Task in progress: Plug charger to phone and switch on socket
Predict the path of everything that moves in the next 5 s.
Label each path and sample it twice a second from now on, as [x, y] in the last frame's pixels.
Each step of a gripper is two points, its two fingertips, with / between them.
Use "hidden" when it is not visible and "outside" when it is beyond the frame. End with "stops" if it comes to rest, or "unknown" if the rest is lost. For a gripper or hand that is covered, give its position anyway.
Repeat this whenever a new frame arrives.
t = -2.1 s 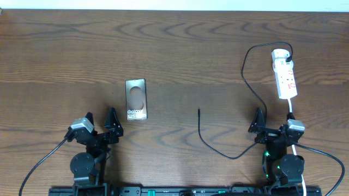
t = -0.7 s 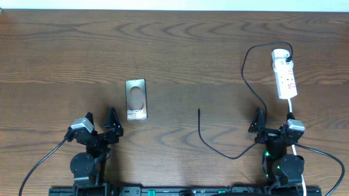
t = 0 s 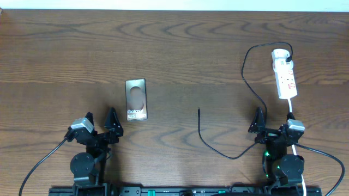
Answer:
robot's left gripper: [93, 114]/[113, 110] [91, 114]/[112, 110] [86, 109]/[110, 105] [77, 71]/[104, 63] [106, 83]/[118, 78] [109, 88]/[134, 83] [118, 82]/[144, 80] [120, 90]/[144, 89] [122, 97]/[146, 95] [124, 100]/[148, 98] [125, 101]/[148, 99]

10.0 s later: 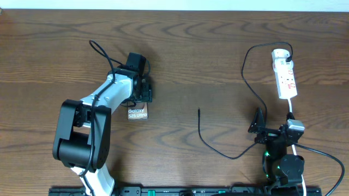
Galaxy smartphone: [137, 99] [136, 99] [134, 75] [136, 71] [139, 70] [129, 79] [111, 98] [109, 102] stops
robot's left gripper: [130, 98]/[147, 98] [128, 96]/[146, 95] [125, 74]/[143, 65] [133, 79]/[133, 56] [141, 81]/[135, 57] [131, 79]/[129, 57] [98, 106]/[108, 87] stops
robot's right gripper: [259, 108]/[288, 113] [259, 108]/[288, 113] [259, 108]/[288, 113] [259, 108]/[288, 113] [259, 108]/[288, 113] [259, 108]/[288, 113] [259, 108]/[288, 113] [260, 108]/[288, 114] [253, 105]/[284, 104] [224, 68]/[249, 68] [197, 96]/[214, 99]

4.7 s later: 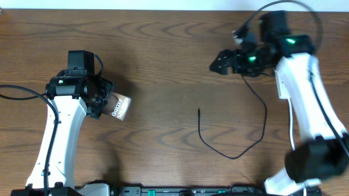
black charger cable: [248, 101] [248, 101] [248, 101] [248, 101] [248, 101] [248, 101] [248, 101] [247, 101] [247, 101] [242, 98] [235, 94]
robot's right gripper: [208, 70]/[229, 73] [192, 105]/[210, 105] [188, 110]/[204, 109] [192, 117]/[208, 116] [192, 117]/[203, 116] [191, 119]/[201, 118] [191, 119]/[200, 118] [194, 118]/[198, 118] [196, 118]/[196, 118] [200, 111]/[200, 111] [185, 81]/[185, 81]

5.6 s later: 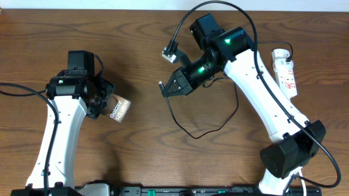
Galaxy smartphone: [109, 103] [111, 101] [114, 100] [118, 97] [125, 94] [126, 94] [126, 94] [124, 96] stops
black charger cable: [227, 90] [225, 93] [223, 97] [222, 99] [221, 100] [221, 101] stops
robot's left gripper: [97, 109]/[109, 91] [102, 102]/[116, 86] [106, 101]/[121, 87] [110, 101]/[126, 89] [119, 97]/[134, 85] [118, 96]/[133, 84] [118, 97]/[132, 84] [117, 98]/[131, 85] [115, 101]/[128, 86] [114, 101]/[128, 86] [117, 102]/[131, 88]
robot's right gripper: [164, 94]/[164, 94] [165, 102]/[165, 102] [157, 114]/[157, 114] [152, 121]/[152, 121] [151, 126]/[151, 126] [149, 126]/[149, 126] [146, 125]/[146, 125] stops

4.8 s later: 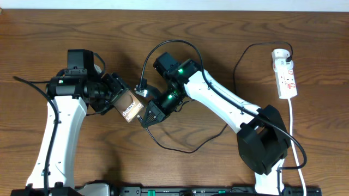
Galaxy smartphone: [122, 97] [126, 97] [126, 96] [125, 94] [124, 92] [123, 92] [123, 91] [123, 92] [124, 95] [118, 100] [120, 105]
robot's left gripper: [115, 102]/[129, 87] [118, 100]/[133, 87] [118, 100]/[134, 88] [117, 97]/[133, 86] [116, 96]/[132, 84] [115, 95]/[131, 84] [114, 95]/[130, 83] [115, 96]/[131, 84] [116, 97]/[132, 85] [107, 100]/[124, 89] [111, 107]/[128, 96]
robot's right gripper: [143, 126]/[143, 126] [144, 126]/[144, 126] [143, 125]/[143, 125] [142, 123]/[142, 123] [140, 121]/[140, 121] [139, 119]/[139, 119] [138, 118]/[138, 118] [138, 113]/[142, 112] [133, 115]/[149, 109] [149, 107]/[168, 102] [163, 102]/[185, 98]

